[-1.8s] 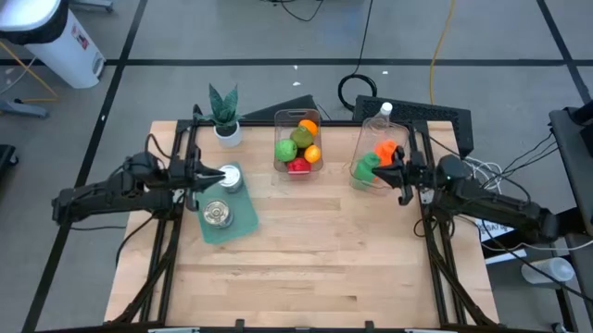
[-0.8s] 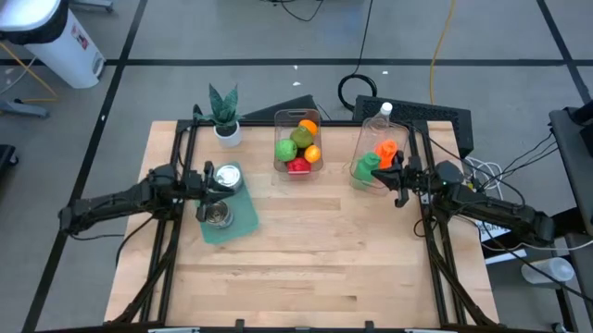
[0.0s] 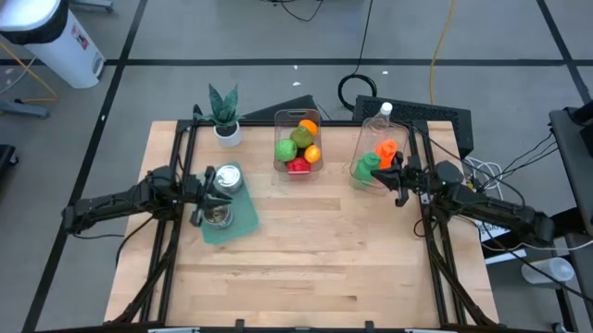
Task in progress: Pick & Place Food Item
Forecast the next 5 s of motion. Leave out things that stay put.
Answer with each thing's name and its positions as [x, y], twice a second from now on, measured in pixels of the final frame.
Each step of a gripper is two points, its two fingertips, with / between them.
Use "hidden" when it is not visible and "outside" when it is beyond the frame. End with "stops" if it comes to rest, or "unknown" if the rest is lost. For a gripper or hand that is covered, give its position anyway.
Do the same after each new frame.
robot's right gripper: [370, 174]/[370, 174] [369, 182]/[369, 182] [367, 183]/[367, 183] stops

